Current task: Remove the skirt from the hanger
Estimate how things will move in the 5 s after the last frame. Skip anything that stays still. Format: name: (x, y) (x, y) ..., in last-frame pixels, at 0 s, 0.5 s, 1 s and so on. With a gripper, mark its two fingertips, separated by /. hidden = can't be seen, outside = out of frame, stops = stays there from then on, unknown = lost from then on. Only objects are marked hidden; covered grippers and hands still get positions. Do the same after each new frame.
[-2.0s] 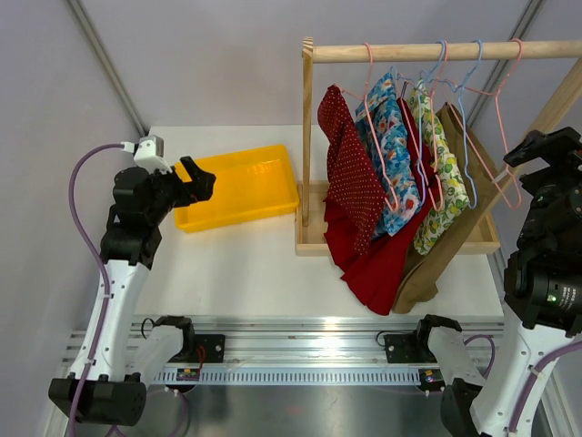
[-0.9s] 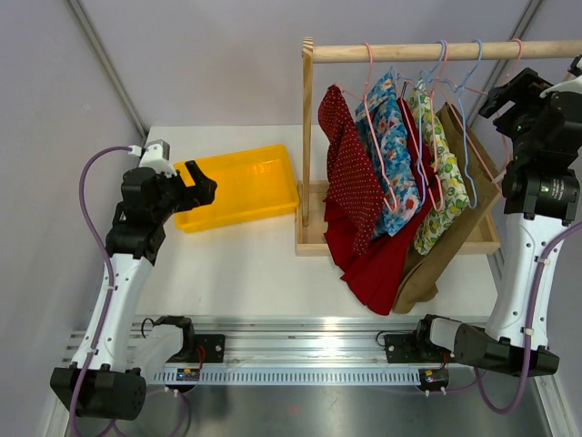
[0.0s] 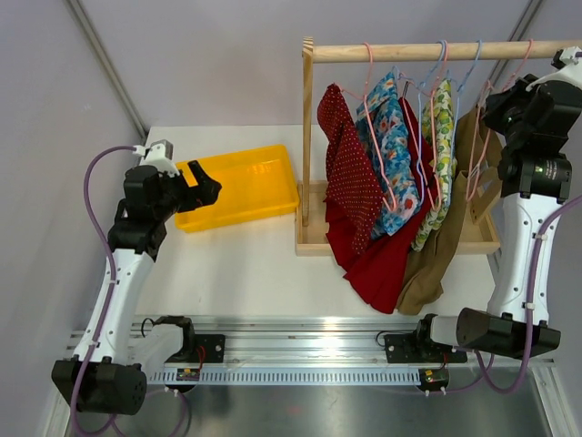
brown skirt: (446, 214) (448, 217) (462, 223) (471, 238) (473, 259) (469, 261) (468, 263) (454, 283) (442, 295) (451, 296) (449, 290)
lemon print skirt: (436, 166) (433, 173) (440, 195) (439, 188) stops
blue floral skirt: (389, 155) (391, 165) (396, 179) stops
red polka dot skirt: (351, 169) (352, 179) (355, 202) (353, 186) stops
pink wire hanger: (491, 123) (497, 133) (520, 150) (534, 206) (526, 229) (521, 232) (517, 232) (505, 232) (505, 224) (515, 222) (515, 225)
blue wire hanger: (457, 123) (461, 137) (468, 150) stops
pink wire hanger: (427, 127) (430, 142) (435, 155) stops
blue wire hanger: (416, 126) (420, 139) (425, 153) stops
robot's left gripper: (191, 191)/(220, 185) (185, 157)/(217, 152) (235, 123)/(271, 128) (305, 167)/(335, 196) (396, 249)/(410, 296) (430, 290)/(448, 340) (458, 302)/(459, 306) (448, 338)/(448, 339) (442, 343)/(442, 343) (471, 344)/(471, 345) (421, 338)/(422, 339)
robot's right gripper: (493, 99)/(493, 99) (502, 107)/(502, 107) (531, 114)/(531, 114) (556, 143)/(556, 143) (547, 205)/(547, 205) (543, 203)/(543, 203) (540, 202)/(540, 202) (519, 196)/(519, 196) (532, 191)/(532, 191) (551, 185)/(551, 185) (551, 180)/(551, 180)

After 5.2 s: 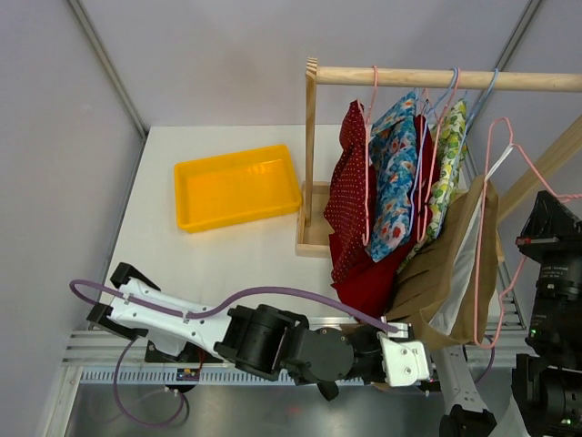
brown skirt: (446, 287) (428, 298) (351, 278) (258, 211) (254, 191) (221, 160) (215, 166) (224, 186) stops
lemon print skirt: (438, 185) (442, 186) (438, 178) (447, 182) (447, 185) (444, 187) (442, 188) (451, 188) (463, 191) (450, 189) (452, 189)
plain red skirt: (384, 228) (387, 218) (391, 196) (387, 221) stops
blue floral skirt: (393, 175) (395, 171) (398, 160) (398, 174) stops
red polka dot skirt: (350, 189) (351, 185) (349, 160) (359, 180) (349, 177) (346, 176) (345, 187) (347, 185) (348, 191) (347, 185) (348, 192)
pink wire hanger: (514, 228) (503, 256) (433, 259) (415, 276) (421, 254) (435, 244) (469, 224) (513, 202) (532, 208) (545, 218) (537, 143)
blue wire hanger: (464, 153) (462, 150) (455, 141) (469, 152) (471, 153) (468, 153) (467, 153) (477, 153) (491, 153) (484, 153) (478, 150)
pink wire hanger: (432, 153) (429, 150) (419, 141) (427, 149) stops
blue wire hanger: (423, 151) (420, 148) (411, 139) (416, 149) stops
robot's left gripper: (419, 349)/(419, 350) (414, 333)/(414, 334) (343, 235)/(343, 236) (221, 137)/(222, 138) (199, 75)/(200, 75) (160, 43)/(161, 43) (194, 137)/(213, 139) (179, 159)/(215, 157) (184, 159)/(219, 157) stops
robot's right gripper: (551, 191)/(551, 191) (552, 229)/(552, 229) (421, 230)/(421, 230) (416, 263)/(416, 263) (411, 217)/(411, 217) (409, 222)/(409, 222) (487, 186)/(487, 186) (522, 151)/(522, 151) (574, 205)/(574, 205) (572, 183)/(572, 183) (549, 104)/(549, 104)

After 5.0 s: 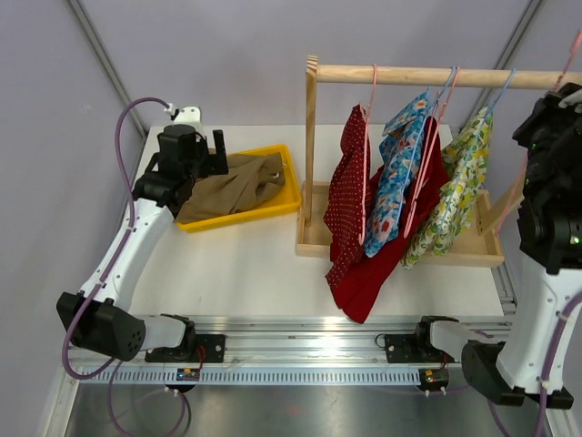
lemon print skirt: (452, 188) (449, 184) (448, 180) (451, 179) (447, 180) (448, 171) (448, 166) (443, 198) (441, 212) (444, 217) (419, 257)
red polka dot skirt: (348, 193) (348, 187) (348, 181) stops
pink wire hanger: (537, 137) (529, 139) (525, 145) (525, 139) (527, 132) (526, 135) (525, 137) (532, 127) (527, 133) (529, 135) (532, 136)
blue wire hanger: (477, 150) (478, 145) (480, 141) (481, 141) (478, 141) (486, 135) (498, 138) (500, 179) (505, 189) (505, 191) (502, 180)
robot's left gripper: (187, 159)/(222, 157) (187, 158)/(222, 157) (188, 158)/(223, 157) (189, 158)/(224, 157) (188, 158)/(223, 156) (187, 157)/(222, 156) (215, 132)/(253, 140) (334, 190)/(350, 234) (410, 257)/(421, 303) (438, 278)/(439, 280) (407, 319)/(408, 319)
robot's right gripper: (544, 101)/(544, 101) (523, 104)/(523, 104) (524, 119)/(544, 128) (539, 96)/outside (478, 112)/(510, 125) (476, 130)/(476, 130) (491, 114)/(491, 114) (491, 170)/(491, 170) (490, 185)/(490, 185) (492, 192)/(492, 192) (501, 186)/(501, 186)

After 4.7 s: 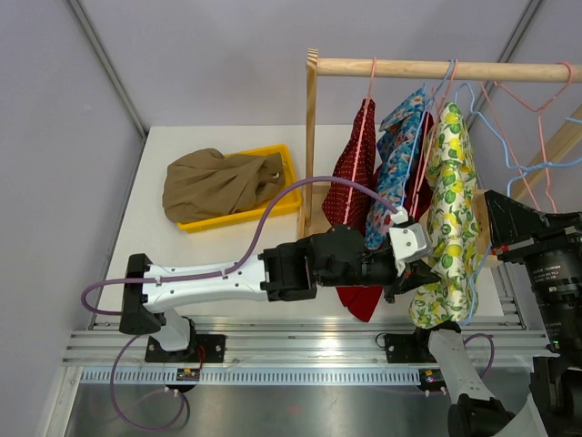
lemon print skirt: (446, 218) (405, 276) (354, 345) (285, 258) (219, 173) (232, 166) (233, 178) stops
plain red skirt: (388, 220) (390, 218) (390, 214) (391, 215) (392, 217) (392, 217) (393, 217) (395, 217) (395, 216) (398, 215) (412, 212)
red polka dot skirt: (348, 184) (347, 181) (347, 182) (348, 180) (348, 177) (348, 175) (348, 177) (347, 176) (347, 167) (350, 175) (352, 176)
pink wire hanger: (531, 135) (533, 136) (519, 132) (514, 130) (510, 128) (517, 132) (518, 132) (519, 132) (523, 132) stops
blue wire hanger: (505, 191) (501, 174) (498, 135) (485, 133) (473, 132) (478, 132) (478, 132) (473, 132) (477, 132) (477, 132) (485, 132)
pink wire hanger: (428, 144) (428, 144) (428, 134) (428, 134) (428, 135) (429, 135) (431, 135) (431, 135) (432, 135) (434, 135) (449, 136)
robot's left gripper: (440, 278)/(440, 278) (374, 345)/(374, 345) (303, 363)/(303, 363) (278, 260)/(278, 260) (217, 111)/(217, 111) (202, 170)/(235, 171) (181, 170)/(218, 169) (186, 187)/(221, 187) (187, 186)/(222, 186) (188, 187)/(223, 187) (198, 171)/(235, 175)
robot's right gripper: (493, 191)/(493, 191) (495, 183)/(495, 183) (498, 118)/(498, 118) (472, 101)/(472, 101) (455, 118)/(478, 128) (471, 109)/(511, 125) (422, 108)/(445, 114) (419, 122)/(440, 129) (429, 123)/(442, 127) (429, 125)/(433, 127) (442, 124)/(442, 124)

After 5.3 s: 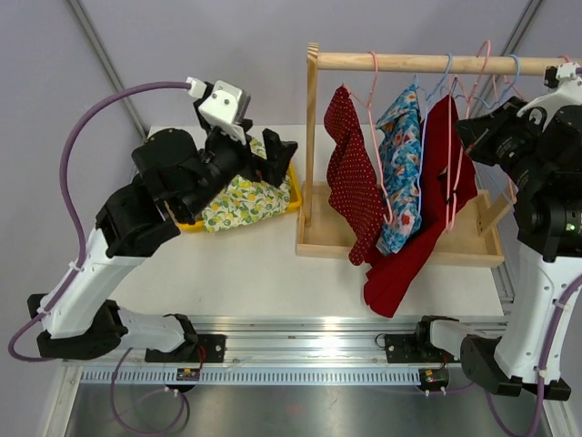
plain red skirt: (424, 209) (431, 227) (433, 238) (435, 242) (429, 248) (417, 258) (405, 263) (401, 259) (356, 241) (270, 212) (208, 164)
pink wire hanger: (461, 137) (473, 172) (475, 188) (476, 194) (471, 197) (461, 193) (454, 183) (464, 187) (460, 229) (440, 277) (475, 244)
blue wire hanger: (426, 135) (428, 136) (423, 135) (421, 135) (413, 135) (412, 135) (410, 135) (408, 134) (408, 134) (411, 135) (414, 135)
robot's left gripper: (256, 124)/(298, 144) (394, 222)/(414, 265) (428, 239)/(443, 285) (438, 259)/(447, 289) (447, 274)/(447, 275) (433, 286)/(433, 287) (426, 288)/(426, 289) (420, 288)/(421, 290) (397, 212)/(397, 213) (221, 111)/(223, 111) (173, 45)/(174, 45)
robot's right gripper: (459, 125)/(459, 125) (476, 162)/(476, 162) (472, 174)/(472, 174) (473, 177)/(473, 177) (467, 178)/(467, 178) (461, 173)/(461, 173) (463, 163)/(463, 163) (470, 154)/(470, 154) (484, 244)/(484, 244) (468, 295)/(468, 295) (495, 240)/(495, 240)

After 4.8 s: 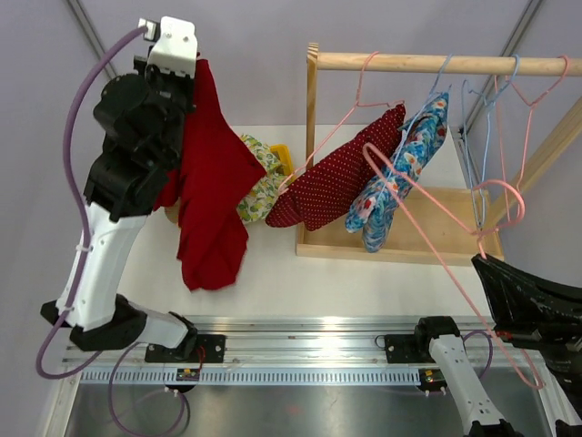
plain red skirt: (209, 178) (208, 144) (216, 166) (220, 168) stops
blue floral skirt: (400, 171) (403, 170) (401, 173) (406, 169) (408, 168) (412, 177) (414, 173) (406, 170) (420, 174) (436, 204) (443, 215)
red polka dot skirt: (338, 175) (349, 175) (347, 176) (354, 177) (356, 171) (355, 184) (358, 174) (355, 180) (353, 176) (353, 173) (350, 177)
pink wire hanger: (522, 137) (527, 137) (526, 137) (516, 133) (515, 132) (527, 135) (536, 135) (537, 135) (523, 135) (518, 135) (517, 135)
pink wire hanger: (459, 250) (499, 226) (491, 178) (475, 126) (472, 130) (468, 132) (473, 132) (473, 132) (473, 134) (467, 138) (467, 138)
blue wire hanger: (411, 135) (419, 135) (420, 135) (428, 133) (428, 130) (430, 136) (432, 135) (436, 135) (474, 140) (494, 172) (496, 180)
robot's left gripper: (173, 61)/(175, 61) (197, 94)/(197, 94) (188, 164)/(222, 163) (184, 181)/(219, 180) (185, 181)/(220, 179) (186, 180)/(221, 178) (186, 181)/(221, 179) (186, 181)/(221, 180) (254, 109)/(293, 134) (402, 214)/(419, 257) (431, 231)/(449, 268)
robot's right gripper: (482, 252)/(482, 252) (518, 225)/(518, 225) (498, 158)/(498, 158) (483, 107)/(483, 107) (477, 122)/(487, 125) (467, 108)/(512, 119) (411, 119)/(445, 122) (424, 131)/(424, 131) (450, 123)/(450, 123) (468, 168)/(468, 168) (476, 182)/(476, 182)

